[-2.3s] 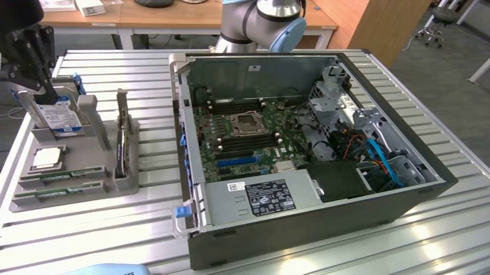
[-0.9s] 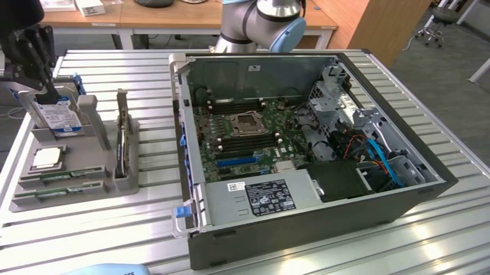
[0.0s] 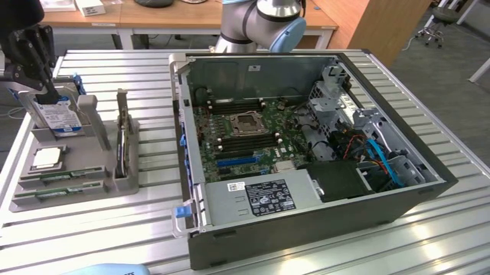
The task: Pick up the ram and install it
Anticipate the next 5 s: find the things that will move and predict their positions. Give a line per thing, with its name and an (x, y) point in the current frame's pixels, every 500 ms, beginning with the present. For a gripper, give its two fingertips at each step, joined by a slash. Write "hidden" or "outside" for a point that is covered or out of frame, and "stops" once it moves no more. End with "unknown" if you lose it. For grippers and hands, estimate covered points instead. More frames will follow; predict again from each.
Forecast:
gripper: (51, 101)/(51, 101) (51, 101)/(51, 101) (53, 97)/(49, 105) (54, 96)/(48, 107) (55, 98)/(49, 109) (56, 99)/(50, 110) (57, 101)/(52, 112) stops

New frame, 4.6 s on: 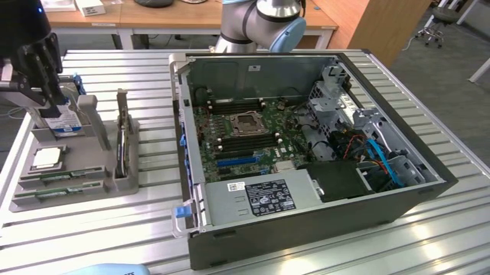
gripper: (59, 104)/(53, 115) (59, 104)/(54, 116) (59, 105)/(54, 116) (60, 105)/(55, 116) (61, 107)/(55, 118) (62, 109)/(57, 120) (63, 111)/(58, 122) (64, 113)/(59, 124) (65, 115)/(60, 126) (66, 117)/(61, 128) (67, 119)/(62, 130)

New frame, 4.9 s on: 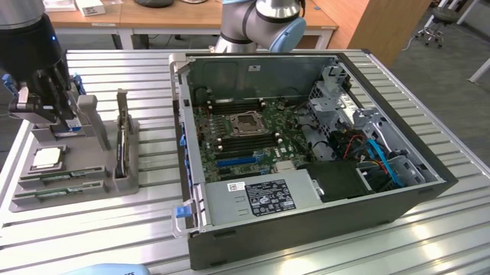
gripper: (67, 119)/(62, 130) (67, 119)/(62, 130) (67, 119)/(62, 130) (64, 120)/(59, 131) (63, 120)/(58, 131) (62, 122)/(57, 134) (61, 126)/(56, 137) (59, 128)/(54, 140) stops

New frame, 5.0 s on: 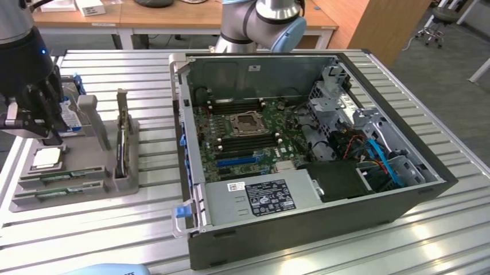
gripper: (60, 131)/(55, 143) (61, 132)/(56, 144) (61, 132)/(56, 144) (61, 133)/(56, 145) (60, 135)/(55, 147) (60, 136)/(55, 148) (60, 136)/(55, 149) (60, 137)/(55, 149) (60, 137)/(55, 149) stops

